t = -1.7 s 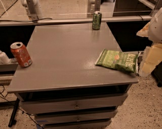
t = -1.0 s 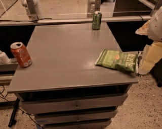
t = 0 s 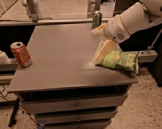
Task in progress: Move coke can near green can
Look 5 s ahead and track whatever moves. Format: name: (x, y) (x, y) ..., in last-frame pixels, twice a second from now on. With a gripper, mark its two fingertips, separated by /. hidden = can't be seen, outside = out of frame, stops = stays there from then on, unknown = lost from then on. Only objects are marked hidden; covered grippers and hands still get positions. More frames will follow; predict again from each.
red coke can: (22, 55) (22, 55) (22, 55) (22, 55) (22, 55) (22, 55) (22, 55) (22, 55) (22, 55) (38, 49) (47, 46)
robot gripper with yellow fingers: (95, 62)/(92, 31) (80, 63)/(78, 31) (67, 61)/(66, 30) (56, 58)/(55, 28) (45, 55)/(45, 27) (34, 58)/(33, 32) (25, 63)/(26, 38) (17, 65)/(20, 44) (13, 61)/(18, 48) (29, 53)/(35, 42) (38, 50)/(44, 39)

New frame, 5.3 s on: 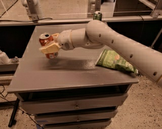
red coke can: (49, 46) (60, 36) (71, 26) (81, 18) (90, 14) (95, 12) (97, 17) (101, 18) (102, 21) (104, 24) (104, 25)
robot gripper with yellow fingers: (40, 49)/(46, 38) (51, 39)/(58, 28) (63, 29)/(69, 18) (73, 21)/(80, 10) (81, 17)/(88, 7) (88, 15)/(95, 6) (90, 19)/(96, 10) (93, 20)/(100, 12) (95, 22)/(102, 15) (97, 24)/(103, 18) (97, 25)/(104, 19)

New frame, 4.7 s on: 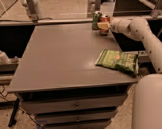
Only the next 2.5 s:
robot gripper with yellow fingers: (98, 24)/(104, 19) (97, 25)/(104, 18) (96, 26)/(105, 18) (95, 27)/(106, 18) (96, 27)/(109, 16) (100, 23)/(119, 9)

